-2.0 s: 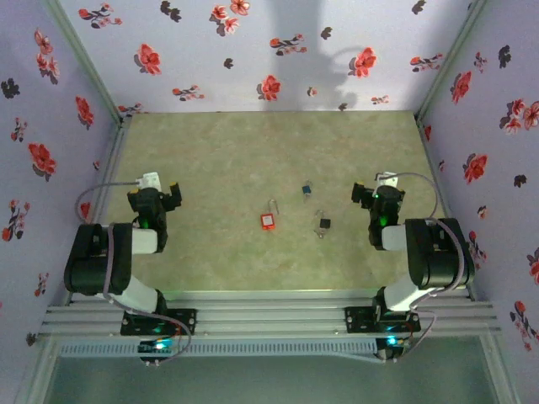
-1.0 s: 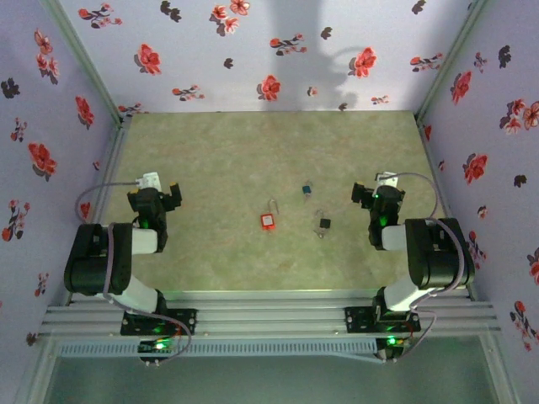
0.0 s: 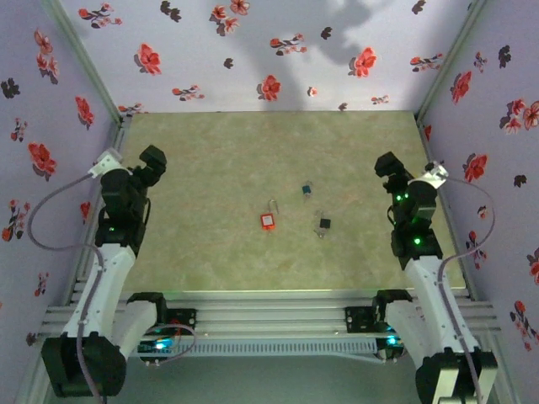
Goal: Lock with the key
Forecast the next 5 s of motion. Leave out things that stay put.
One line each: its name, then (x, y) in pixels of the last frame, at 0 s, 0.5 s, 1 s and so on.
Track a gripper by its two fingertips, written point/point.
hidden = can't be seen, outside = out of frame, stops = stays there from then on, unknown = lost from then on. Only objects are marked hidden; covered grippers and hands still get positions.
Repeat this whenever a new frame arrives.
black padlock: (323, 221) (323, 221) (323, 221) hidden hidden hidden hidden hidden hidden (308, 224) (298, 225)
silver keys on ring: (320, 233) (320, 233) (320, 233) (320, 233) (320, 233) (320, 233) (320, 233) (320, 233) (320, 233) (311, 239) (302, 240)
robot's left gripper: (131, 167)/(152, 147) (182, 193)/(204, 179) (198, 213)/(226, 204) (201, 220)/(231, 213) (201, 224)/(232, 217) (199, 225)/(231, 218) (198, 226)/(229, 219) (197, 226)/(228, 220) (200, 227)/(232, 222) (212, 227)/(243, 222) (232, 222)/(261, 213)
robot's right gripper: (391, 154)/(411, 174) (348, 171)/(375, 185) (328, 206)/(356, 210) (319, 225)/(343, 226) (320, 227)/(337, 228) (318, 224)/(334, 224) (322, 222)/(334, 223) (323, 222)/(333, 223) (323, 222)/(331, 223) (309, 225)/(317, 225) (300, 227)/(307, 226)

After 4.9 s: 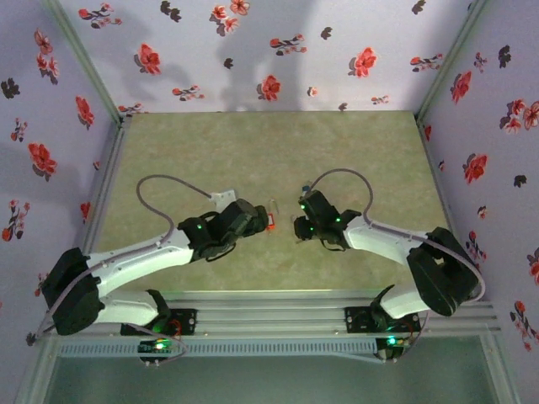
silver keys on ring: (302, 240) (299, 241) (297, 242) (296, 242) (295, 243) (295, 243) (295, 244) (295, 244) (294, 245) (291, 246) hidden
robot's left gripper: (232, 222)/(261, 213) (259, 219)/(281, 206) (272, 220)/(286, 211) (275, 221)/(286, 214) (278, 219)/(284, 214) (278, 219)/(283, 216) (281, 218)/(283, 216) (281, 218)/(282, 217) (281, 219)/(282, 218) (278, 222)/(279, 221) (276, 221)/(277, 220)
robot's right gripper: (300, 227)/(307, 226) (294, 227)/(300, 226) (291, 228)/(298, 226) (290, 230)/(297, 228) (288, 229)/(295, 228) (288, 230)/(294, 229) (288, 231)/(295, 230) (288, 232)/(294, 230) (287, 233)/(295, 230) (282, 234)/(293, 230) (281, 236)/(289, 233)

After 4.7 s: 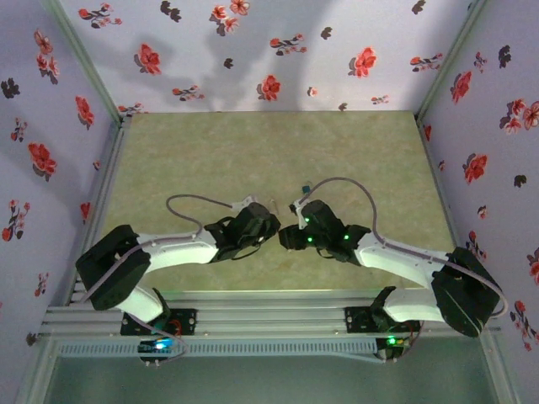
black padlock: hidden hidden (283, 235) (278, 238) (272, 243) (268, 244) (267, 244) (265, 246) (264, 251) (262, 255) (261, 257)
silver keys on ring: (291, 247) hidden hidden (283, 254) (281, 255) (278, 256) (276, 255) (275, 257) (273, 260) (272, 263) (271, 265)
robot's left gripper: (277, 222)/(278, 222) (277, 221)/(278, 220) (275, 221)/(276, 221) (271, 225)/(271, 224) (262, 229)/(263, 229) (260, 230)/(260, 229) (242, 236)/(252, 231) (233, 240)/(250, 233) (251, 242)/(262, 241) (255, 246)/(263, 248) (255, 246)/(264, 250)
robot's right gripper: (281, 234)/(291, 231) (281, 236)/(288, 234) (283, 236)/(284, 235) (279, 240)/(280, 240) (274, 244)/(275, 243) (272, 243)/(273, 243) (270, 243)/(271, 243) (269, 246)/(270, 245) (267, 250)/(268, 250) (265, 252)/(266, 252) (264, 255)/(264, 254)

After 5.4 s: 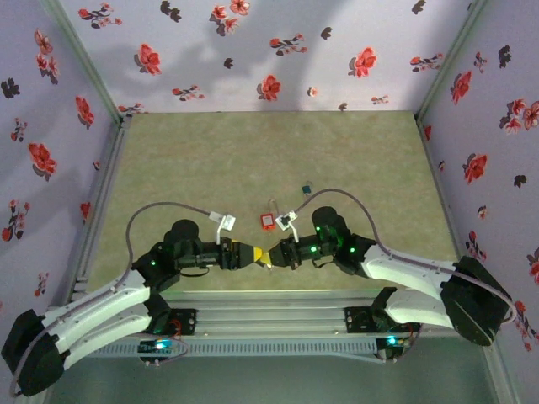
robot's left gripper: (254, 249)/(262, 252) (250, 249)/(259, 254) (251, 248)/(260, 253) (252, 254)/(260, 260) (250, 256)/(256, 261) (250, 255)/(254, 259) (249, 256)/(253, 259) (248, 255)/(251, 257) (249, 256)/(250, 256) (251, 257)/(252, 257) (254, 259)/(254, 259)

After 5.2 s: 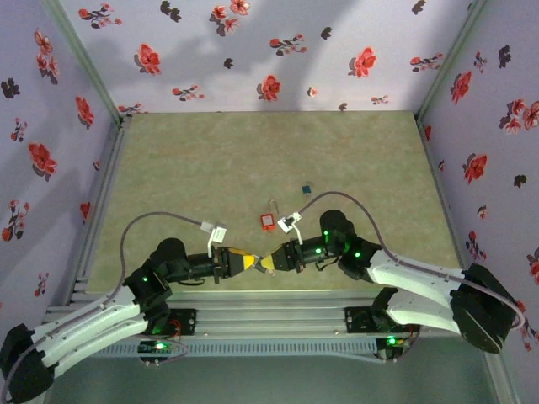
black padlock: (259, 265) (258, 261) (257, 256) (256, 253) (254, 249) (253, 249) (253, 249) (253, 248) (253, 248) (253, 248) (260, 246)
silver keys on ring: (271, 272) (270, 267) (270, 262) (269, 258) (268, 252) (267, 252) (267, 252) (266, 252) (266, 252) (266, 252) (281, 239)
robot's left gripper: (254, 259)/(254, 259) (254, 257)/(254, 257) (254, 252)/(254, 252) (249, 248)/(249, 248) (247, 246)/(247, 246) stops
robot's right gripper: (263, 263)/(263, 262) (262, 259)/(262, 259) (260, 257)/(263, 253) (269, 250)/(274, 240) (268, 252)/(273, 247) (267, 252)/(270, 248) (266, 253)/(269, 250) (265, 253)/(266, 251) (265, 253)/(265, 252) stops

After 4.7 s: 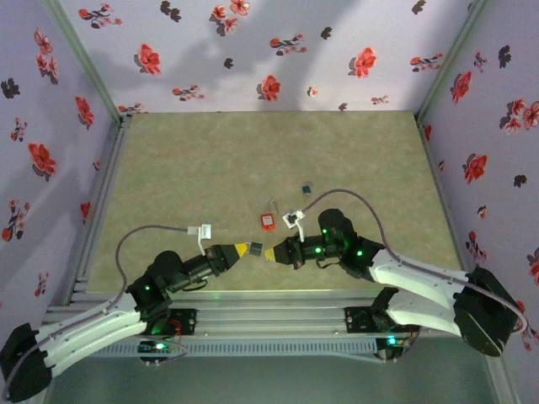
black padlock: (253, 248) (265, 245) (276, 241) (287, 238) (297, 236) (307, 234) stops
silver keys on ring: (266, 252) (291, 229) (316, 206) (334, 193) (340, 196) (346, 199) (345, 199) (343, 199) (337, 204) (321, 218) (311, 222)
robot's left gripper: (245, 245)/(246, 245) (241, 243)/(241, 243) (247, 241)/(248, 241) (288, 229)/(289, 229) (306, 227)/(307, 227) (306, 227)/(307, 227) (304, 226)/(305, 226) (297, 227)/(302, 228) (285, 207)/(299, 211) (237, 165)/(264, 170) (184, 169)/(217, 166)
robot's right gripper: (267, 252)/(267, 252) (271, 250)/(271, 250) (300, 218)/(300, 218) (341, 195)/(341, 195) (350, 202)/(350, 202) (348, 204)/(348, 204) (346, 204)/(346, 204) (345, 204)/(345, 204) (340, 207)/(340, 207) (325, 223)/(325, 223) (311, 226)/(311, 226)

